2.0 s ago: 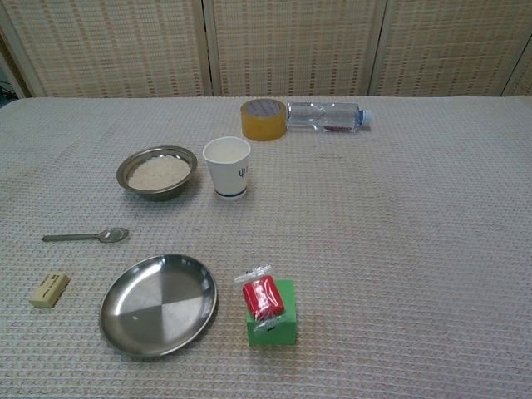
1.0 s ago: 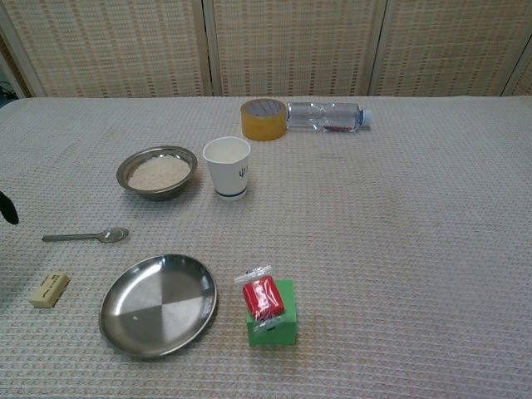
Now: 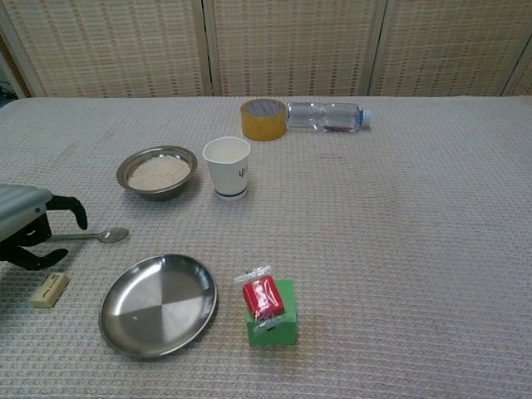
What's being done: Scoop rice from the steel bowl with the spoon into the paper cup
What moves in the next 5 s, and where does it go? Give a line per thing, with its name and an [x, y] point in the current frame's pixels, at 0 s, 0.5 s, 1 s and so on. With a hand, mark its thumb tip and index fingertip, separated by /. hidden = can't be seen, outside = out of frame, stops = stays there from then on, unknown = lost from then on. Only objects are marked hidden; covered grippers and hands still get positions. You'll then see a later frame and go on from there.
metal spoon: [88, 236] [88, 236] [86, 239] [85, 240] [82, 242] [75, 226] [81, 183] [94, 154] [102, 148] [114, 154] [121, 163]
grey and black robot hand: [66, 251]/[84, 228] [69, 250]/[83, 231] [70, 247]/[76, 235] [71, 246]/[73, 237] [68, 245]/[71, 237] [60, 228]/[62, 219] [65, 185]/[68, 176] [76, 152]/[79, 144] [85, 143]/[89, 136] [96, 149]/[102, 141] [104, 158]/[110, 150]

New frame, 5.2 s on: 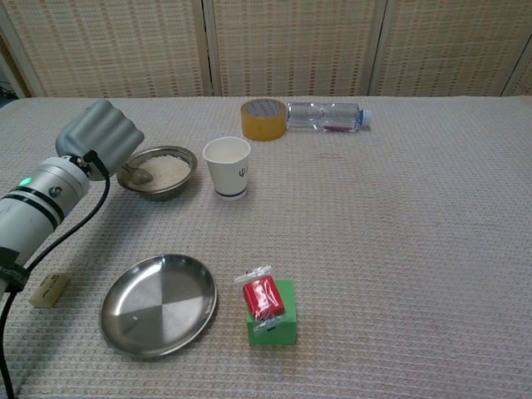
metal spoon: [122, 165] [125, 169] [125, 168] [125, 151] [136, 141] [163, 135] [189, 140] [200, 141] [207, 140] [213, 138] [211, 137]
grey and black robot hand: [105, 160]/[111, 153] [104, 166]/[113, 157] [107, 166]/[112, 159] [105, 150]/[108, 142] [114, 140]/[118, 133] [141, 134]/[144, 127] [165, 137]/[169, 130] [177, 136]/[181, 129] [185, 132]/[190, 124] [192, 129]/[199, 121] [191, 127]/[198, 119]

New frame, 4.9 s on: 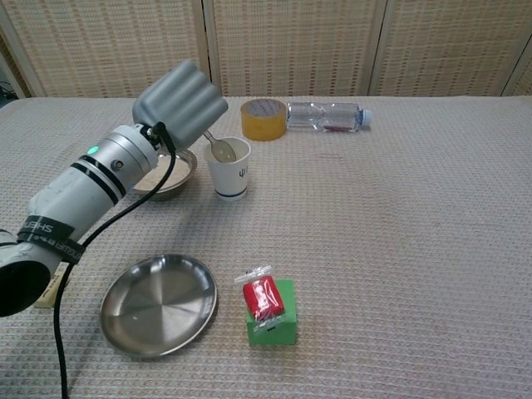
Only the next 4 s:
metal spoon: [211, 137] [211, 131] [208, 121] [217, 126] [216, 121] [199, 100] [178, 149] [144, 251] [164, 293]
grey and black robot hand: [191, 128]/[198, 120] [191, 122]/[197, 113] [187, 111]/[194, 101] [197, 113]/[205, 104] [196, 109]/[203, 100] [179, 92]/[185, 83] [161, 147]/[166, 137] [127, 248]/[134, 238] [145, 287]/[152, 278]

